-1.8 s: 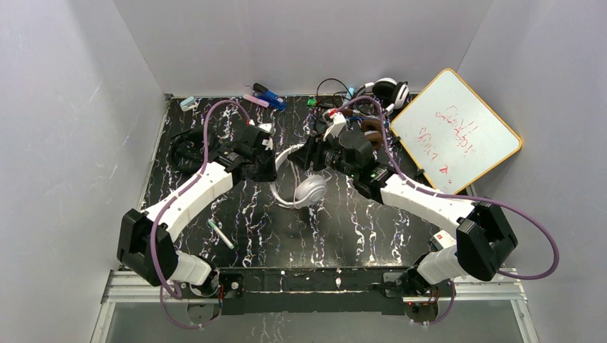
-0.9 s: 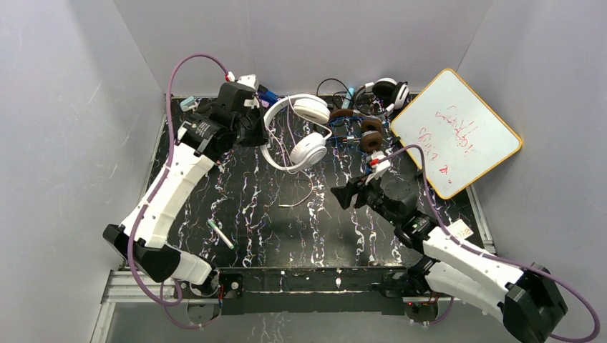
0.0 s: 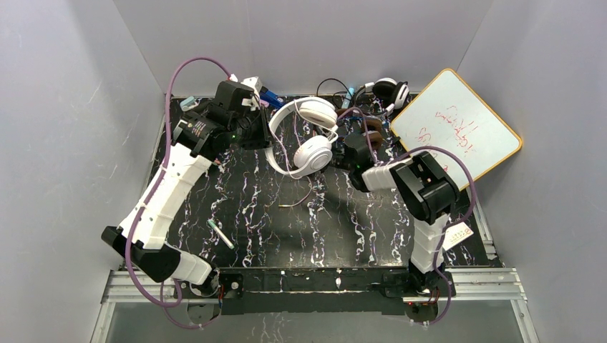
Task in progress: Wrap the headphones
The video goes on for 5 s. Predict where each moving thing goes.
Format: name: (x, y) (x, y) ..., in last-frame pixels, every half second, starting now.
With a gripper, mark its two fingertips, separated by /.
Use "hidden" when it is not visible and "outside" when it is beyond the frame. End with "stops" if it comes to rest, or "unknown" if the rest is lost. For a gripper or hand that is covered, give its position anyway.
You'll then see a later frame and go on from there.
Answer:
white headphones with cable: (302, 136) (302, 137) (302, 141) (302, 144) (301, 140) (302, 125) (300, 123) (302, 142) (303, 158) (300, 144) (296, 120)
robot's left gripper: (274, 141)/(275, 141) (275, 142)/(275, 142) (276, 145)/(277, 145) (277, 152)/(278, 152) (272, 146)/(273, 146) (275, 134)/(276, 133) (273, 133)/(274, 133) (279, 150)/(280, 149) (278, 166)/(279, 165) (274, 158)/(275, 157) (277, 124)/(278, 124)
robot's right gripper: (293, 166)/(303, 156) (280, 170)/(287, 162) (302, 127)/(302, 127) (337, 75)/(337, 75) (336, 110)/(336, 110) (319, 163)/(319, 163) (313, 167)/(313, 167) (354, 109)/(354, 109) (360, 83)/(360, 83) (361, 111)/(361, 111) (354, 140)/(354, 140)

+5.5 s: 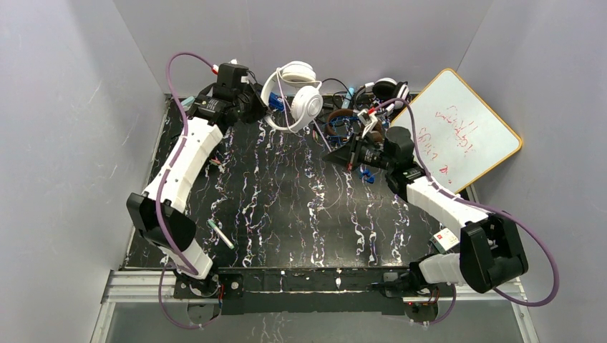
white headphones with cable: (292, 96) (291, 103) (288, 112) (285, 122) (284, 133) (291, 146) (295, 155) (294, 151) (296, 155) (298, 150) (300, 148)
robot's left gripper: (268, 111)/(269, 110) (268, 114)/(269, 113) (261, 127)/(262, 127) (259, 133)/(260, 132) (258, 142)/(259, 142) (264, 148)/(265, 148) (270, 160)/(271, 160) (269, 154)/(270, 154) (272, 157)/(273, 157) (274, 154)/(275, 153) (276, 150)/(277, 150)
robot's right gripper: (323, 157)/(324, 157) (305, 170)/(305, 170) (285, 164)/(285, 164) (270, 145)/(272, 146) (269, 131)/(271, 132) (275, 120)/(277, 120) (282, 116)/(284, 117) (301, 131)/(307, 126) (300, 200)/(304, 189) (296, 214)/(299, 202) (283, 207)/(287, 192)

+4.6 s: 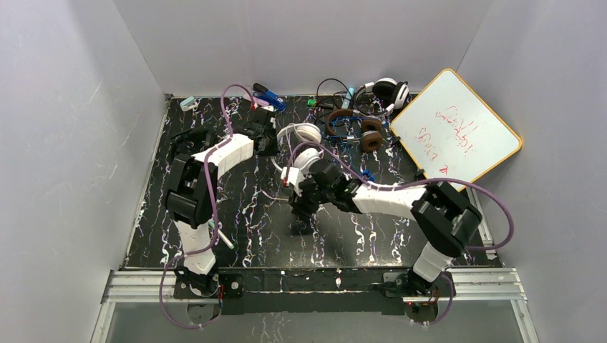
white headphones with cable: (299, 150) (301, 148) (302, 142) (303, 129) (300, 124) (293, 127) (286, 129) (287, 141) (298, 152) (301, 158) (299, 164)
robot's left gripper: (275, 152)/(275, 152) (277, 150)/(278, 150) (277, 150)/(278, 149) (284, 138)/(285, 138) (274, 118)/(275, 118) (268, 123)/(269, 123) (263, 139)/(263, 139) (264, 148)/(264, 148) (275, 157)/(276, 157) (277, 160)/(278, 160) (277, 163)/(278, 163)
robot's right gripper: (292, 213)/(296, 199) (284, 208)/(287, 194) (281, 199)/(281, 199) (279, 199)/(279, 198) (293, 222)/(293, 221) (294, 223)/(294, 222) (265, 167)/(265, 166) (266, 124)/(266, 123) (277, 103)/(278, 102) (291, 104)/(291, 104) (300, 123)/(300, 123)

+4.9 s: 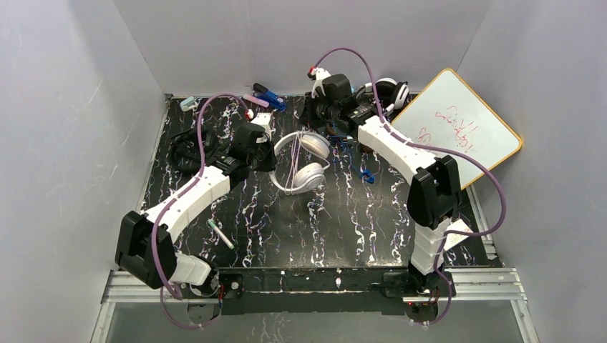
white headphones with cable: (300, 162) (298, 175) (292, 192) (293, 200) (294, 201) (295, 198) (298, 196) (305, 191) (306, 190) (306, 186) (300, 185)
robot's left gripper: (276, 161)/(277, 161) (275, 171)/(276, 172) (270, 184)/(271, 184) (274, 185)/(274, 185) (275, 181)/(276, 182) (279, 178)/(279, 179) (289, 175)/(290, 175) (292, 173)/(293, 174) (293, 172)/(294, 173) (290, 165)/(291, 166) (283, 167)/(284, 168)
robot's right gripper: (300, 120)/(300, 120) (299, 140)/(299, 140) (298, 165)/(298, 165) (305, 176)/(305, 176) (306, 180)/(306, 180) (304, 192)/(304, 192) (313, 187)/(315, 188) (325, 177)/(326, 177) (327, 169)/(334, 172) (327, 164)/(329, 165) (323, 148)/(326, 150)

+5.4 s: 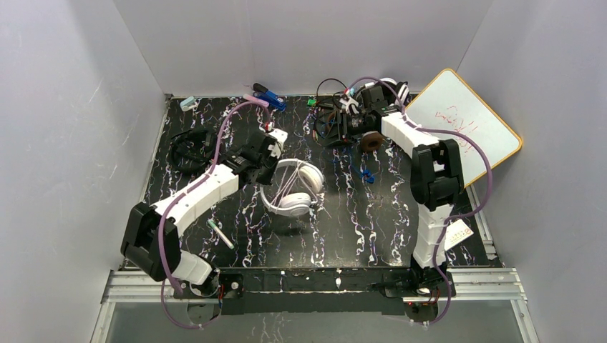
white headphones with cable: (291, 188) (277, 187) (276, 177) (282, 169) (286, 167) (289, 157) (292, 154) stops
robot's left gripper: (268, 176)/(270, 176) (250, 179)/(252, 180) (247, 172)/(249, 172) (254, 166)/(256, 166) (259, 167)/(260, 167) (261, 156)/(262, 156) stops
robot's right gripper: (322, 144)/(327, 146) (315, 152)/(323, 152) (311, 171)/(317, 160) (301, 182)/(308, 167) (297, 171)/(305, 156) (298, 163)/(307, 147) (295, 148)/(305, 131) (300, 134)/(300, 134) (298, 148)/(308, 134) (296, 132)/(301, 125) (302, 142)/(302, 142)

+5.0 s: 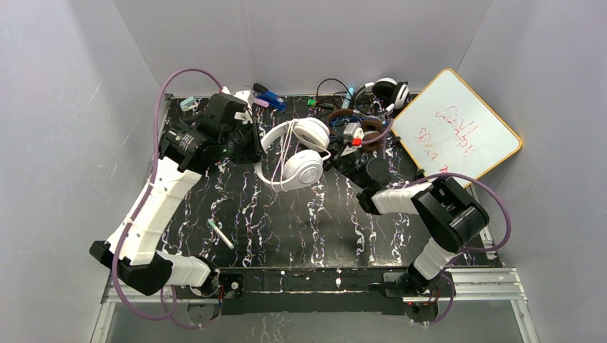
white headphones with cable: (293, 153) (285, 168) (264, 170) (251, 173) (248, 165) (249, 162) stops
robot's left gripper: (265, 156)/(266, 156) (257, 172)/(258, 171) (240, 184)/(241, 183) (227, 189)/(228, 188) (229, 179)/(230, 178) (229, 176)/(230, 176) (229, 171)/(230, 170) (222, 173)/(235, 165) (218, 173)/(241, 161) (265, 176)/(274, 175) (280, 177)/(285, 177)
robot's right gripper: (302, 142)/(302, 142) (290, 161)/(290, 161) (276, 164)/(276, 164) (263, 175)/(263, 175) (256, 169)/(256, 169) (256, 173)/(257, 174) (275, 184)/(283, 197) (295, 180)/(308, 191) (306, 178)/(325, 177) (338, 176)/(358, 172) (345, 187)/(364, 182)

